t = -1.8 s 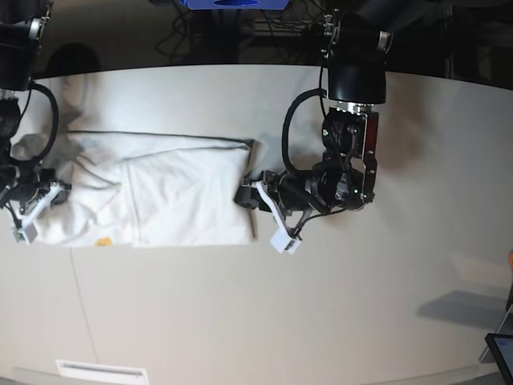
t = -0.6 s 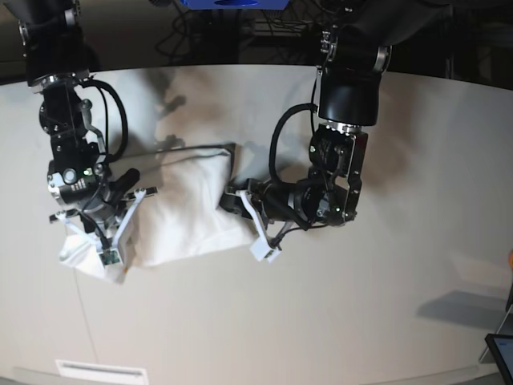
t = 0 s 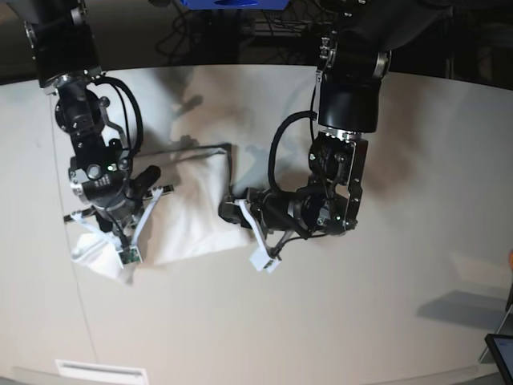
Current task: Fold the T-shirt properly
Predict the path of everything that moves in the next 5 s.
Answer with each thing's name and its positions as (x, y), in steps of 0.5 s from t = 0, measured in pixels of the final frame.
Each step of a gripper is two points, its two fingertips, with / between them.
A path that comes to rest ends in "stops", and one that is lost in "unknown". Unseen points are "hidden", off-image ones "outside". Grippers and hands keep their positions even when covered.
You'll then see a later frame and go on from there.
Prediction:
white T-shirt: (160, 209) (175, 210) (182, 206) (190, 203) (192, 202) (192, 202) (192, 202) (192, 202) (192, 202) (192, 202) (207, 201)
robot's left gripper: (222, 207)/(221, 206) (324, 228)/(323, 227) (364, 198)/(362, 198) (362, 198)/(361, 197) (370, 189)/(369, 189) (365, 193)/(364, 193) (365, 193)/(364, 193) (366, 194)/(365, 193) (360, 201)/(359, 201) (368, 187)/(367, 187) (401, 192)/(400, 192)
robot's right gripper: (134, 221)/(131, 222) (162, 223)/(159, 224) (184, 219)/(181, 220) (239, 202)/(214, 210) (179, 231)/(169, 232) (185, 188)/(182, 188) (198, 166)/(195, 166) (223, 139)/(221, 139) (209, 188)/(207, 188) (203, 165)/(200, 165) (237, 161)/(234, 161)

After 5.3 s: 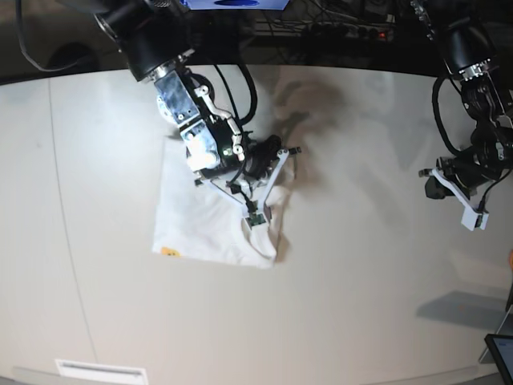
white T-shirt: (221, 201) (205, 219) (189, 237) (182, 245) (182, 245) (182, 245) (181, 243) (180, 240) (180, 239) (181, 226) (183, 206)
robot's left gripper: (426, 190)/(424, 190) (435, 183)/(434, 183) (432, 183)/(431, 183) (398, 187)/(396, 187) (270, 226)/(269, 225) (242, 242)/(240, 241) (225, 211)/(224, 210) (246, 206)/(244, 205) (231, 225)/(230, 224) (206, 184)/(205, 183) (232, 163)/(231, 161)
robot's right gripper: (265, 172)/(262, 173) (266, 221)/(264, 221) (237, 264)/(235, 265) (209, 282)/(207, 283) (150, 267)/(148, 267) (159, 228)/(157, 228) (155, 214)/(153, 214) (155, 209)/(153, 209) (154, 206)/(152, 206) (151, 196)/(148, 196) (150, 169)/(148, 169)

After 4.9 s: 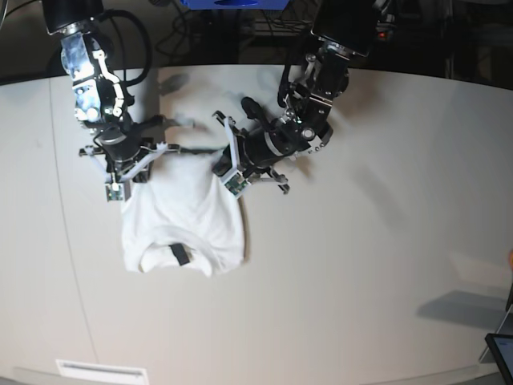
white T-shirt: (183, 210) (184, 192) (184, 179) (184, 172) (185, 170) (185, 166) (183, 164) (179, 161) stops
robot's left gripper: (222, 166)/(220, 165) (251, 145)/(250, 144) (262, 120)/(261, 119) (250, 145)/(249, 144) (216, 153)/(215, 152) (234, 139)/(233, 137) (238, 147)/(237, 146) (238, 163)/(236, 162) (277, 193)/(276, 192) (337, 106)/(335, 105) (326, 24)/(326, 24)
robot's right gripper: (150, 176)/(148, 176) (155, 150)/(153, 150) (153, 131)/(150, 131) (150, 127)/(148, 127) (150, 127)/(148, 127) (150, 124)/(148, 124) (145, 123)/(142, 123) (135, 140)/(133, 139) (73, 190)/(70, 189) (65, 111)/(62, 111) (66, 31)/(64, 31)

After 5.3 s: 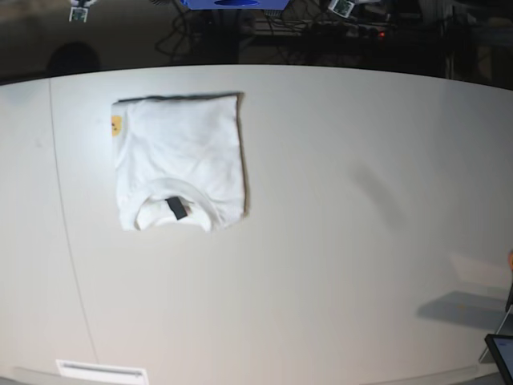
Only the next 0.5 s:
robot's left gripper: (324, 3)/(323, 3) outside
robot's right gripper: (91, 1)/(89, 0) (134, 3)/(132, 4)

